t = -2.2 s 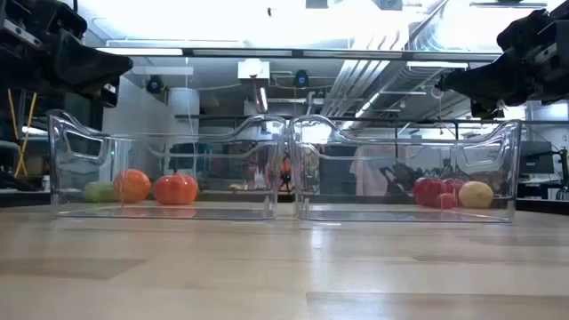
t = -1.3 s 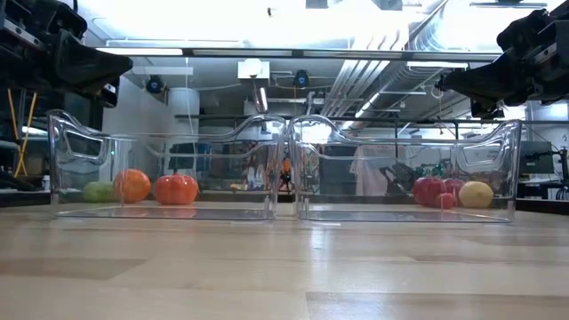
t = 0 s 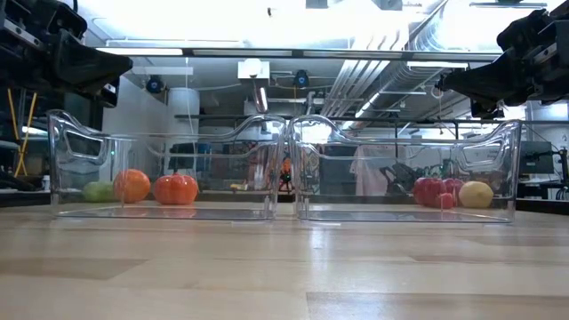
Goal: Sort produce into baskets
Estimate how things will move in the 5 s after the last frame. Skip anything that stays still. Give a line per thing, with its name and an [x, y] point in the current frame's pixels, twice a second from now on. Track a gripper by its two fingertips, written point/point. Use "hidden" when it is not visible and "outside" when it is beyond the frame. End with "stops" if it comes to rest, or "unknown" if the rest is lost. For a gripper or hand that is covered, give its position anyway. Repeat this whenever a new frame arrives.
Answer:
robot's right gripper: [444, 86]/[444, 86] [444, 86]/[444, 86] [444, 86]/[444, 86] [444, 86]/[444, 86] [444, 86]/[444, 86] [444, 86]/[444, 86] outside [417, 55]/[417, 55] [412, 103]/[412, 104] [406, 168]/[436, 174] [412, 182]/[448, 187]

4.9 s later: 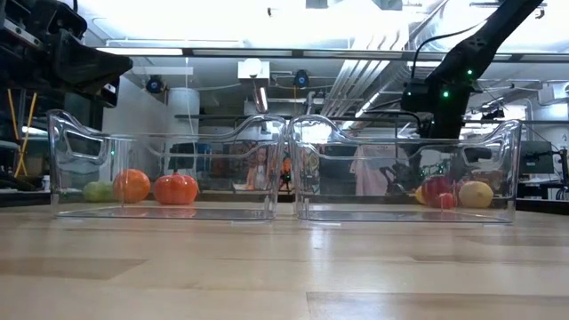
red apple: [437, 191] [432, 191] [433, 191] [431, 191] [430, 191] [402, 141] [407, 158] [413, 175] [368, 184] [357, 187] [367, 187]
robot's right gripper: [412, 182]/[448, 187] [415, 184]/[451, 188] [413, 185]/[449, 190] [410, 199]/[447, 203] [410, 200]/[443, 203] [381, 140]/[399, 153] [407, 49]/[408, 92] [400, 57]/[398, 97] [378, 42]/[383, 73] [414, 97]/[445, 94] [451, 178]/[496, 180]

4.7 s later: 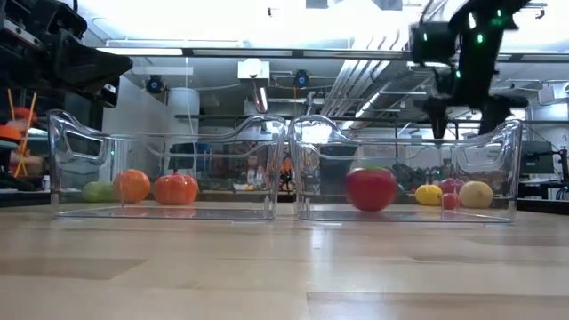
strawberry: [450, 201] [450, 201] [450, 201] [450, 201] [426, 167] [415, 113] [459, 160] [487, 205] stops
robot's right gripper: [438, 147]/[477, 146] [434, 183]/[476, 191] [433, 210]/[475, 211] [432, 209]/[466, 210] [434, 197]/[439, 197] [380, 94]/[382, 98] [389, 97]/[391, 115] [393, 116]/[415, 119] [416, 136]/[442, 145] [407, 129]/[430, 141] [396, 150]/[428, 160]

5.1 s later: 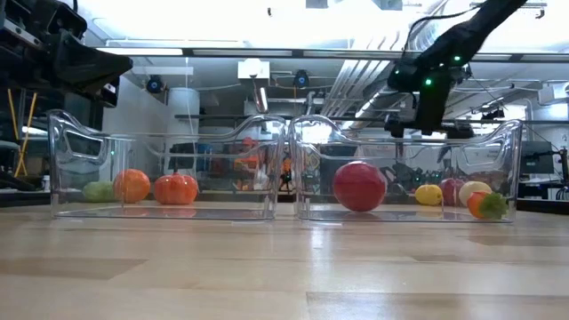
red apple: [452, 192] [452, 192] [452, 192] [459, 191] [482, 190] [513, 192] [536, 193] [529, 192] [523, 191] [530, 192] [530, 192]
pale yellow pear: [476, 195] [476, 195] [476, 195] [482, 195] [504, 194] [508, 195] [501, 196] stops
robot's right gripper: [403, 155]/[437, 161] [432, 163]/[468, 160] [434, 171]/[469, 168] [450, 185]/[484, 185] [446, 192]/[482, 190] [441, 159]/[478, 148] [473, 159]/[520, 154] [480, 169]/[527, 170] [487, 179]/[528, 176] [495, 193]/[537, 189] [496, 193]/[541, 187]

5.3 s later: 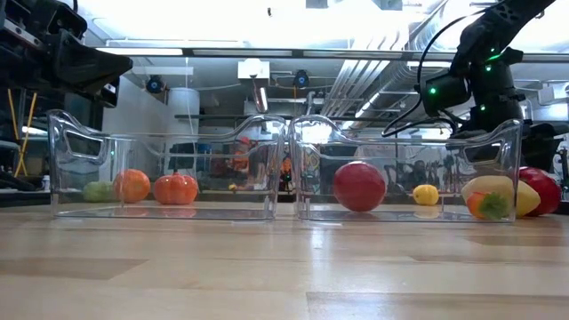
red apple: [359, 186] [359, 186] [359, 186] [355, 186] [349, 186] stops
strawberry: [487, 205] [487, 205] [487, 205] [485, 205] [479, 205] stops
red apple: [534, 191] [530, 191] [539, 191] [547, 192] [552, 192] [562, 192] [567, 192] stops
clear plastic bin: [405, 172] [405, 172] [405, 172] [402, 172] [396, 172] stops
clear plastic bin: [167, 170] [167, 170] [167, 170] [162, 170] [154, 170] [149, 170] stops
robot's right gripper: [496, 193]/[541, 187] [495, 191]/[542, 189] [505, 191]/[543, 188] [509, 190]/[545, 188] [520, 190]/[554, 188] [539, 183]/[559, 181] [533, 134]/[539, 134] outside outside outside outside

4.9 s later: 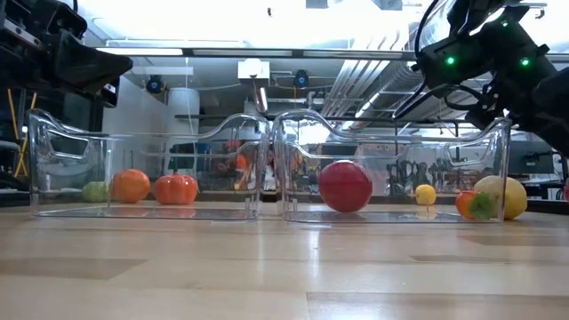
red apple: [345, 186] [345, 186] [345, 186] [345, 186] [345, 186] [344, 186] [343, 186] [346, 158] [414, 166] [427, 153] [415, 134]
strawberry: [476, 205] [476, 205] [476, 205] [476, 205] [476, 205] [475, 205] [475, 205] [465, 202] [468, 202] [486, 203] [489, 205]
clear plastic bin: [392, 172] [392, 172] [392, 172] [392, 172] [392, 172] [391, 171] [391, 171] [392, 145] [400, 128] [404, 160] [402, 169]
clear plastic bin: [149, 170] [149, 170] [149, 170] [149, 170] [149, 170] [148, 170] [147, 170] [144, 170] [126, 169] stops

